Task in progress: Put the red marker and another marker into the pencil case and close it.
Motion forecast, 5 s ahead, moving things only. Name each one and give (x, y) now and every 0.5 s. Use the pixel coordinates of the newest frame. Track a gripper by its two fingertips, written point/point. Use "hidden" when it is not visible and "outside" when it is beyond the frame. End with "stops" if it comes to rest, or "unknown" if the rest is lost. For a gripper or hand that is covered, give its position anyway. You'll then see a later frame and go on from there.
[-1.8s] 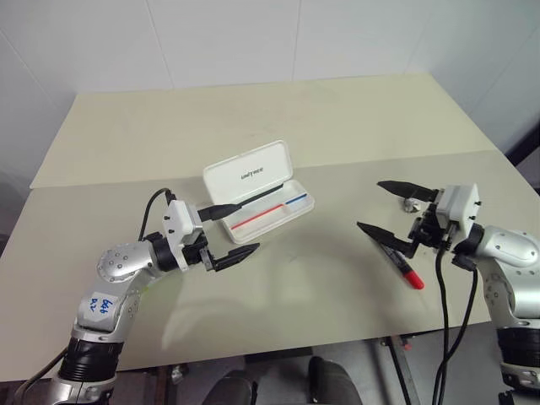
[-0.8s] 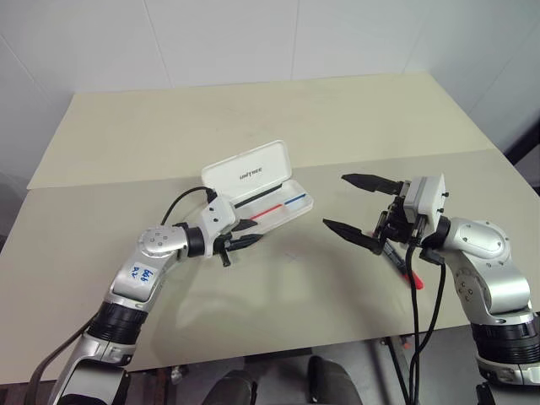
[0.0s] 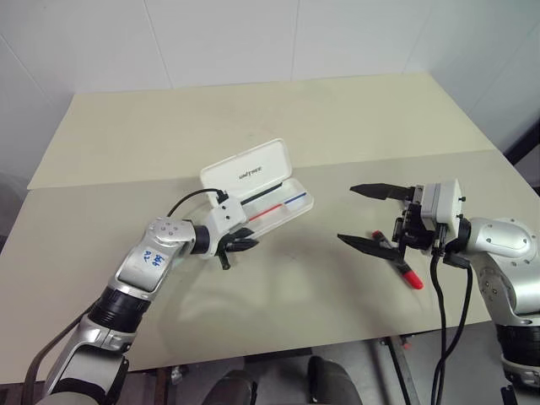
white pencil case: (257, 192) (282, 201) (300, 217) (307, 225) (309, 227) (308, 227) (303, 226) (299, 225) (296, 225) (294, 226) (290, 226)
red and black marker: (398, 259) (407, 265) (406, 264) (404, 262) (404, 263) (402, 262) (395, 259) (388, 256) (372, 250) (335, 239) (304, 230)
small gray pencil sharpener: hidden hidden (418, 206) (417, 205) (418, 206) (416, 205) (410, 204) (404, 203) (401, 202) (400, 200) (397, 198)
left gripper: (254, 232)/(259, 242) (268, 242)/(272, 248) (279, 257)/(282, 264) (283, 261)/(286, 285) (285, 256)/(290, 293) (282, 247)/(288, 287) (265, 238)/(271, 280) (248, 229)/(254, 273) (239, 228)/(246, 272) (231, 234)/(240, 276) (224, 237)/(234, 279)
right gripper: (349, 188)/(337, 235) (361, 199)/(351, 244) (375, 205)/(364, 249) (380, 206)/(368, 249) (379, 206)/(366, 247) (387, 220)/(372, 251) (389, 234)/(375, 254) (390, 247)/(378, 257) (375, 246)/(366, 253) (335, 235)/(331, 244) (302, 224)/(301, 235)

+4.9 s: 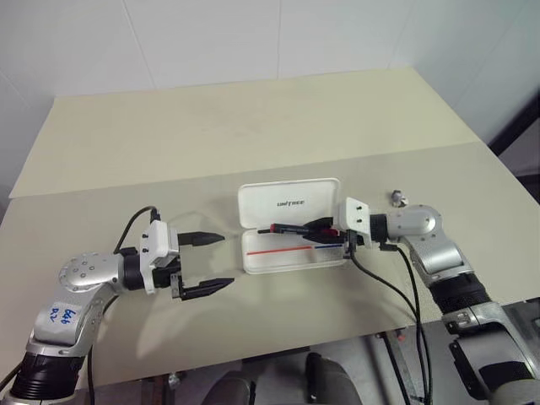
green translucent marker: hidden hidden hidden (123, 276) (127, 275) (127, 273) (140, 264) (190, 253) (252, 247) (275, 255) (276, 258)
left gripper: (225, 238)/(235, 279) (224, 239)/(234, 281) (203, 241)/(218, 281) (143, 251)/(168, 283) (107, 263)/(134, 289) (119, 267)/(138, 285) (134, 261)/(146, 272) (185, 248)/(194, 263) (247, 241)/(254, 258) (273, 249)/(277, 264) (276, 246)/(282, 275)
right gripper: (303, 225)/(302, 237) (295, 212)/(295, 242) (304, 196)/(304, 240) (327, 185)/(323, 228) (328, 185)/(324, 229) (327, 185)/(324, 232) (328, 187)/(327, 234) (334, 191)/(331, 238) (347, 200)/(341, 245) (359, 202)/(348, 249) (360, 199)/(348, 243)

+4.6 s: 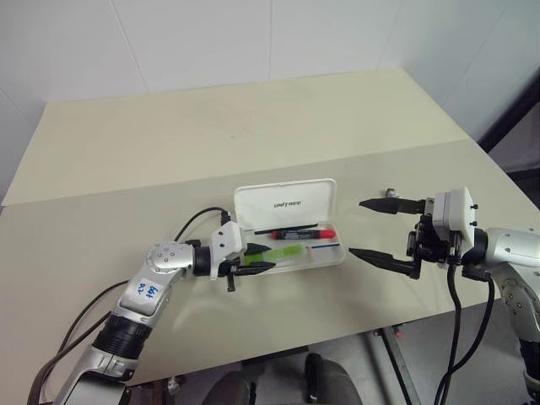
white pencil case: (289, 227) (289, 227) (288, 227) (287, 227) (279, 227) (275, 228) (277, 228) (282, 227) stops
red and black marker: (305, 235) (305, 235) (303, 234) (301, 234) (295, 234) (291, 234) (293, 234) stops
green translucent marker: (275, 255) (276, 258) (276, 260) (275, 260) (269, 261) (266, 262) (267, 261) stops
small gray pencil sharpener: (393, 197) (393, 197) (392, 196) (391, 196) (382, 193) (377, 192) (373, 196) (349, 225) (335, 240) (328, 247) (323, 252)
left gripper: (272, 249)/(276, 264) (277, 245)/(283, 278) (266, 230)/(274, 270) (244, 206)/(255, 248) (235, 194)/(248, 236) (235, 189)/(250, 233) (239, 200)/(252, 244) (241, 216)/(254, 259) (242, 222)/(254, 265) stops
right gripper: (359, 203)/(348, 249) (360, 197)/(347, 242) (380, 188)/(359, 219) (413, 175)/(380, 185) (398, 183)/(372, 189) (385, 189)/(368, 191) (378, 193)/(366, 195) (350, 220)/(345, 229) (332, 229)/(333, 248) (323, 227)/(326, 257) (316, 223)/(321, 264)

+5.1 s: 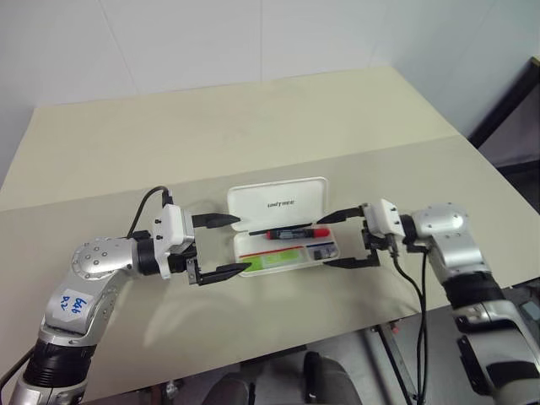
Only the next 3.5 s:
white pencil case: (283, 226) (280, 226) (282, 226) (284, 235) (289, 245) (291, 249) stops
left gripper: (240, 219)/(252, 263) (204, 220)/(216, 245) (208, 211)/(209, 213) (235, 209)/(236, 212) (267, 229)/(270, 232) (288, 253)/(289, 256) (280, 220)/(282, 224) (222, 222)/(236, 257)
right gripper: (316, 222)/(322, 263) (359, 194)/(356, 236) (365, 182)/(358, 224) (361, 179)/(352, 221) (358, 178)/(347, 219) (363, 174)/(348, 215) (360, 178)/(346, 219) (367, 175)/(354, 213)

